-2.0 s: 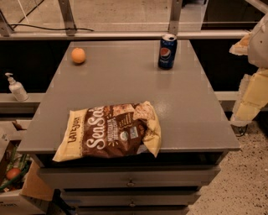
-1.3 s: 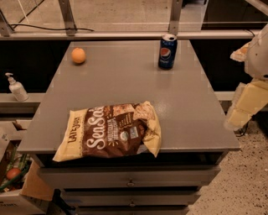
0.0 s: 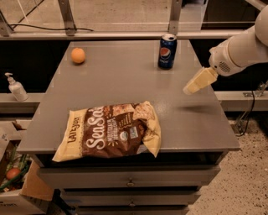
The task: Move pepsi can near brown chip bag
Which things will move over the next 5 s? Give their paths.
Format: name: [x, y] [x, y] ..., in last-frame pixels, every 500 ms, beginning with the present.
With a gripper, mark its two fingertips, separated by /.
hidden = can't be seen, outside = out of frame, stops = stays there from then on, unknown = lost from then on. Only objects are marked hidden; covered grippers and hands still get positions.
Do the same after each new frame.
blue pepsi can: [167, 52] [167, 52] [167, 52] [167, 52] [167, 52] [167, 52] [167, 52] [167, 51] [169, 49] [171, 46] [173, 45]
robot gripper with yellow fingers: [186, 91]/[211, 51] [182, 84]/[206, 50] [178, 77]/[202, 50] [173, 72]/[197, 48] [169, 69]/[192, 47] [164, 67]/[186, 45] [160, 64]/[180, 43] [160, 59]/[171, 46] [162, 55]/[169, 45] [164, 52]/[170, 42] [166, 51]/[171, 42]

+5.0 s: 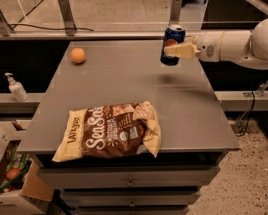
blue pepsi can: [173, 45] [172, 48] [175, 53] [179, 59] [180, 70] [179, 83] [178, 96] [176, 101] [173, 105] [172, 108] [171, 109]
robot gripper with yellow fingers: [166, 51]/[171, 42] [166, 55]/[171, 44] [168, 60]/[174, 49] [173, 67]/[178, 55] [175, 78]/[179, 65] [174, 91]/[179, 77] [174, 104]/[178, 89] [173, 110]/[175, 94] [171, 116]/[173, 98] [169, 121]/[170, 100] [169, 123]/[170, 100]

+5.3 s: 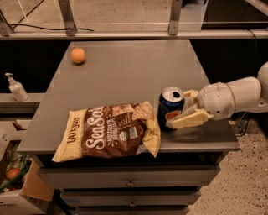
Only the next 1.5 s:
robot gripper with yellow fingers: [168, 124]/[169, 101] [179, 124]/[176, 91] [190, 123]/[182, 80] [197, 123]/[186, 73]

